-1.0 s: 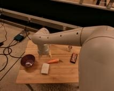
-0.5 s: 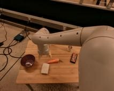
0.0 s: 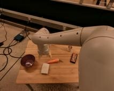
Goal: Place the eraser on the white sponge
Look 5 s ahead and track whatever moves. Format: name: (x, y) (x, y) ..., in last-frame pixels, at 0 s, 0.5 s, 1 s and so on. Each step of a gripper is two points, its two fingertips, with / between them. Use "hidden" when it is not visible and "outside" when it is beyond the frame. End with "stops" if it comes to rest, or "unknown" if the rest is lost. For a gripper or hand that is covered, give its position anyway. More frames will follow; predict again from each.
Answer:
robot's right gripper: (40, 60)/(51, 59) (40, 60)/(51, 59) (40, 60)/(51, 59) (43, 59)/(54, 58) (51, 56)/(62, 55) (59, 55)/(69, 56) (65, 55)/(74, 57) (68, 55)/(77, 57) (70, 55)/(78, 58) (70, 56)/(79, 58) (70, 56)/(79, 59)

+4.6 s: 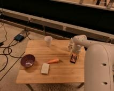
black eraser with red label: (74, 58) (74, 58) (74, 58) (72, 57) (67, 55) (59, 58) (54, 61) (50, 65) (46, 69) (45, 71) (46, 70)
robot's right gripper: (70, 56)/(79, 58) (70, 56)/(78, 59) (73, 58)/(75, 58) (73, 56)/(73, 56) (66, 54)/(67, 54) (58, 57)/(59, 57) (53, 61)/(54, 61) (49, 64)/(50, 64) (45, 67)/(46, 67) (42, 70)/(47, 68) (40, 69)/(51, 65)

